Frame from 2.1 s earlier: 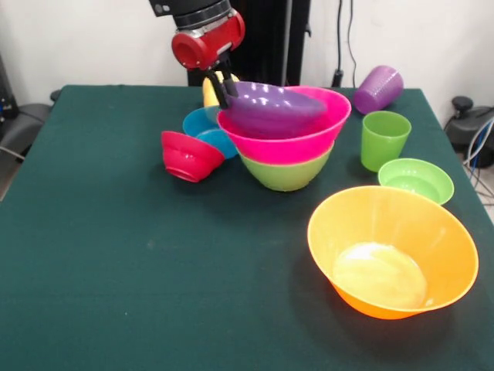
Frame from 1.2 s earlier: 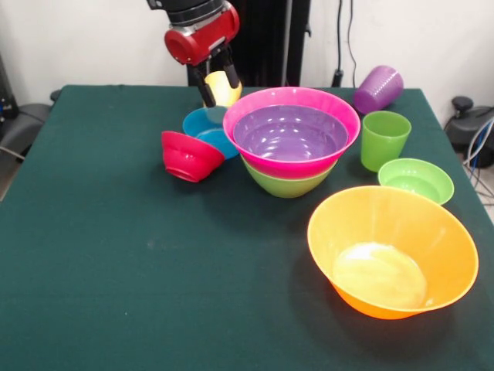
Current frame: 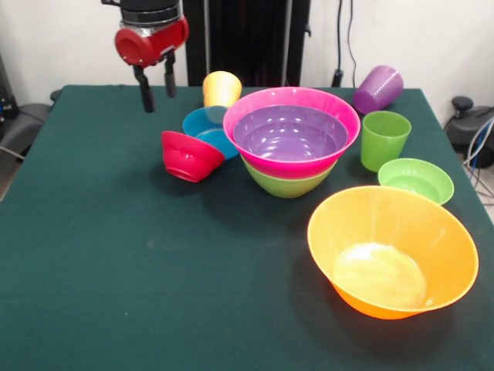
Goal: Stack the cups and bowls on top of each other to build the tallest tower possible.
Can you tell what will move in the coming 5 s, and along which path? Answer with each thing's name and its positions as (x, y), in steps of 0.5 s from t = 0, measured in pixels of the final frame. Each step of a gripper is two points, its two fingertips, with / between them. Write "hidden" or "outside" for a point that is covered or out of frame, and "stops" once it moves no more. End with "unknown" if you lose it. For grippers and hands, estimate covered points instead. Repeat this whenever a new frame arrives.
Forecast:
gripper: (174, 95)/(159, 107) (157, 96)/(142, 107) (160, 106)/(144, 118) (177, 116)/(162, 129) (175, 112)/(158, 125) (185, 114)/(169, 126) (186, 120)/(169, 131) (194, 122)/(178, 133) (191, 121)/(175, 132) (186, 120)/(171, 132) (190, 126)/(177, 138)

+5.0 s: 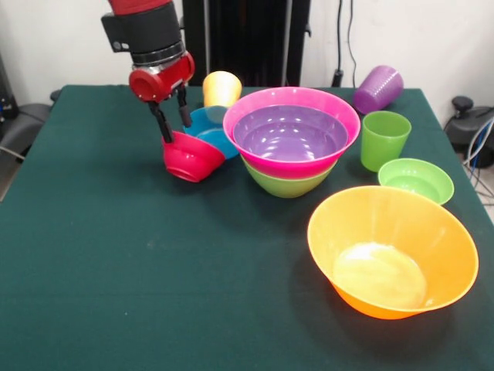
small red bowl: (192, 156) (191, 155) (197, 156) (199, 157) (196, 163) (195, 175) (185, 175) stops
gripper: (190, 125)/(176, 137) (185, 131)/(171, 142) (189, 135)/(176, 146) (180, 137)/(166, 147) (172, 140)/(159, 148) (166, 144)/(166, 144) (169, 145)/(169, 145) (167, 144)/(167, 144) (164, 139)/(154, 144) (167, 137)/(150, 146) (176, 139)/(160, 148)

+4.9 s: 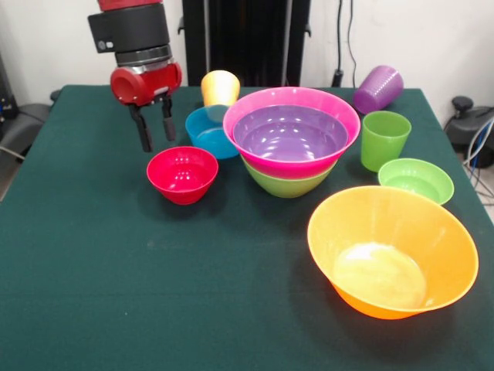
gripper: (174, 139)/(158, 147) (198, 135)/(185, 146) (213, 131)/(202, 144) (213, 131)/(204, 144) (209, 130)/(199, 143) (204, 130)/(194, 142) (197, 131)/(187, 143) (190, 136)/(178, 146) (194, 137)/(183, 147) (202, 143)/(192, 154) (193, 143)/(183, 154)

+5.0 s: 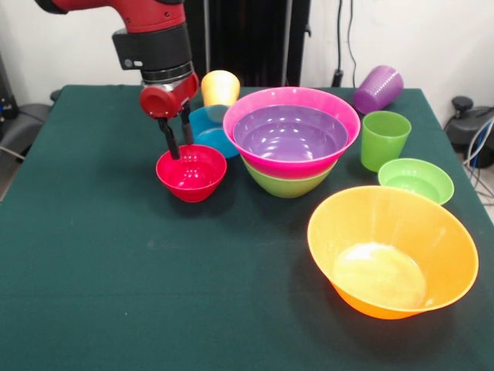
small red bowl: (191, 172) (191, 172) (186, 171) (181, 170) (177, 169) (176, 168) (175, 167) (174, 166) (174, 166) (177, 169) (180, 172)
gripper: (193, 143)/(183, 154) (182, 142)/(171, 153) (179, 144)/(169, 155) (180, 146)/(170, 158) (180, 144)/(170, 156) (181, 143)/(171, 155) (180, 141)/(171, 153) (180, 138)/(172, 150) (180, 138)/(172, 151) (182, 142)/(173, 155) (186, 149)/(177, 161)

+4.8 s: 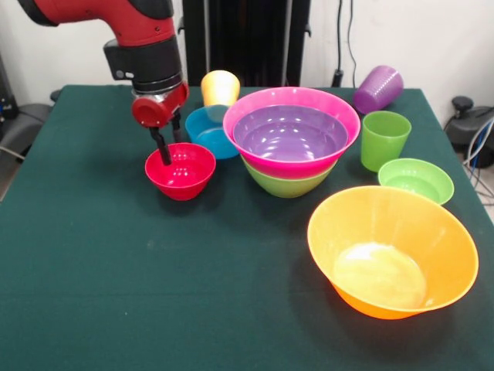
small red bowl: (180, 171) (180, 173) (181, 176) (171, 169) (134, 146) (132, 124) (182, 111) (216, 95) (238, 86) (263, 101) (280, 108)
gripper: (183, 147)/(173, 159) (196, 155)/(192, 161) (198, 158)/(198, 158) (199, 157)/(199, 157) (154, 125)/(154, 125) (145, 101)/(145, 101) (200, 90)/(200, 90) (229, 67)/(229, 67) (242, 63)/(242, 63) (268, 83)/(268, 83) (276, 88)/(276, 88)

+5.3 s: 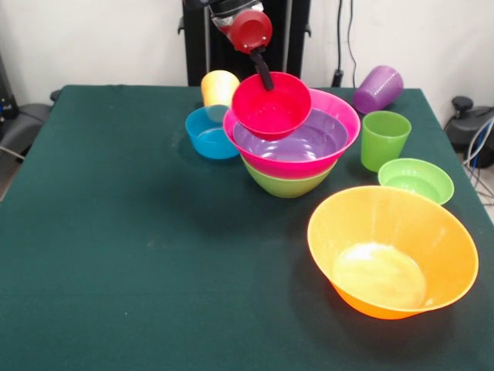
small red bowl: (272, 106) (265, 98) (274, 92) (296, 90) (302, 90) (285, 99) (271, 130) (277, 134) stops
gripper: (270, 84)/(270, 84) (264, 77)/(264, 77) (271, 71)/(271, 71) (293, 71)/(293, 71) (300, 70)/(300, 70) (282, 81)/(282, 81) (264, 88)/(268, 90) (262, 87)/(271, 92) (261, 88)/(269, 93) (240, 84)/(246, 90) (183, 85)/(182, 93)

